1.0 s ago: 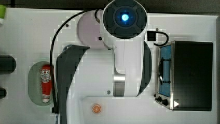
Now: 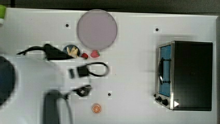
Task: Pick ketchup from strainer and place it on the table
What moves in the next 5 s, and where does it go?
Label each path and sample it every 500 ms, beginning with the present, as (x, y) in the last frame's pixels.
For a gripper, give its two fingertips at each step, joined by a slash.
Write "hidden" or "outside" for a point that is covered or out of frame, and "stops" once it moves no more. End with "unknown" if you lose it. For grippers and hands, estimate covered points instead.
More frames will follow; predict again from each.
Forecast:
red ketchup bottle: hidden (47, 83) (47, 83) (47, 83) (47, 82) (47, 80) (47, 79) (46, 80) (33, 71) (65, 56) hidden
robot gripper: (89, 90)/(70, 89) (60, 85)/(45, 84) (44, 86)/(31, 86) (49, 85)/(36, 85) (52, 84)/(40, 84) (52, 83)/(42, 82) (51, 82)/(43, 81) (50, 83)/(42, 82) (37, 79)/(27, 78) (71, 61)/(60, 59) (102, 62)/(91, 61)

